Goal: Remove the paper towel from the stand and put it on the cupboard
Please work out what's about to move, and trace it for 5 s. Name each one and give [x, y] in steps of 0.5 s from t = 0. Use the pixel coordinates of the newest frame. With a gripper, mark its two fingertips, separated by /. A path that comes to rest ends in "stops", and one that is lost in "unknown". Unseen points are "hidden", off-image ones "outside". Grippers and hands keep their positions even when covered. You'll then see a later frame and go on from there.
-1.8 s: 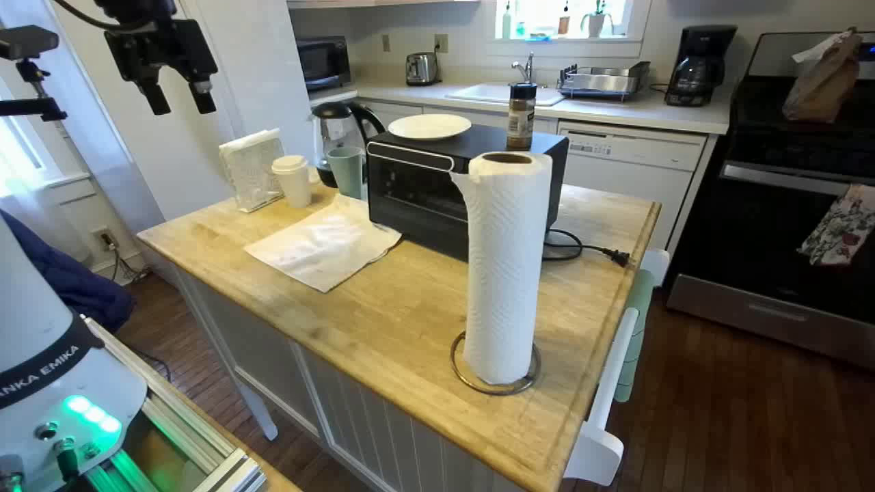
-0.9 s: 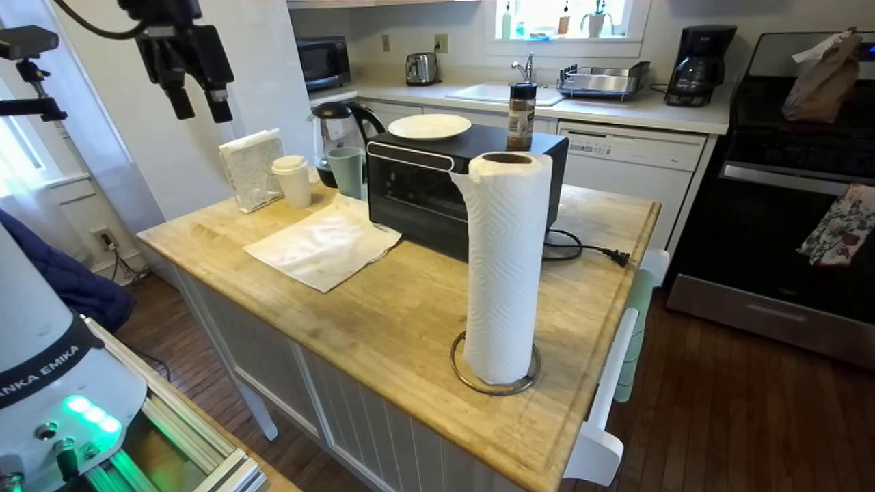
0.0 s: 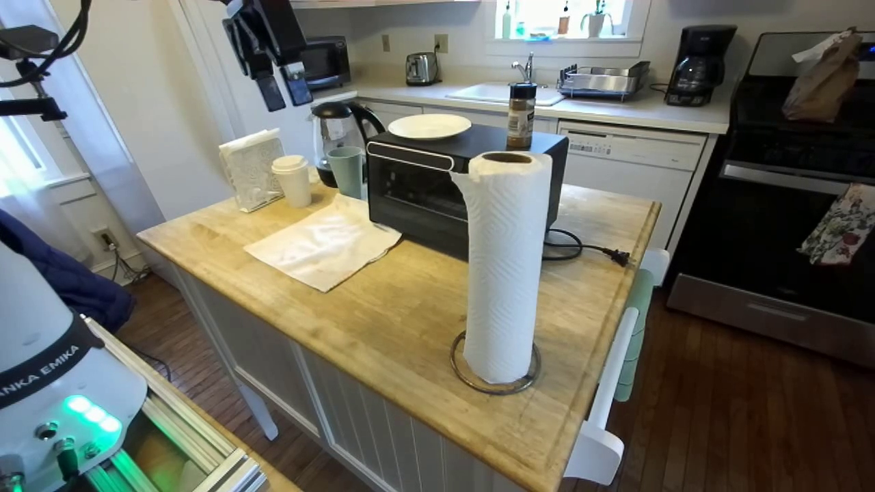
white paper towel roll: [505, 268] [505, 268] [505, 268] [505, 268] [505, 268] [505, 268] [505, 268] [505, 268] [513, 261] [521, 253] [529, 234]
metal wire paper towel stand: [505, 292] [505, 292] [505, 292] [505, 292] [505, 292] [505, 292] [505, 292] [505, 292] [511, 291] [518, 289] [524, 289]
gripper: [304, 105]/[281, 110] [326, 116]/[315, 114] [401, 107]/[390, 108] [457, 116]/[442, 117] [484, 129]/[467, 126] [486, 140]/[471, 129] [499, 147]/[483, 133] [505, 156]/[490, 140] [503, 163]/[496, 154] [509, 158]/[508, 157] [523, 128]/[522, 127]

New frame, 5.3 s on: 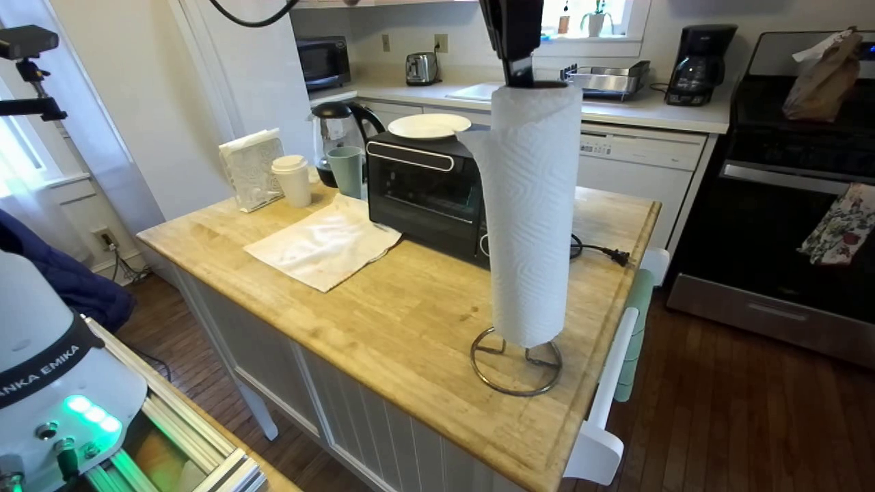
white paper towel roll: [532, 215] [531, 156] [528, 113] [519, 80] [498, 54] [472, 38] [406, 62] [396, 108] [396, 156] [395, 205] [399, 224]
gripper: [523, 101]/[522, 100] [514, 21]/[513, 21] outside outside outside outside outside outside [360, 57]/[359, 57] [375, 108]/[374, 108] [381, 134]/[380, 134]

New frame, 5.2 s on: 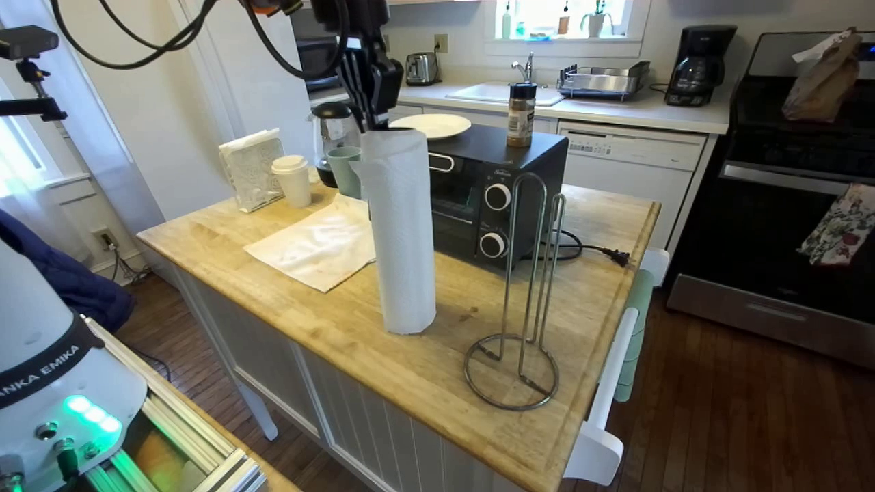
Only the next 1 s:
gripper: [382, 141]/[381, 141] [389, 150]/[378, 145] [398, 119]/[371, 109]

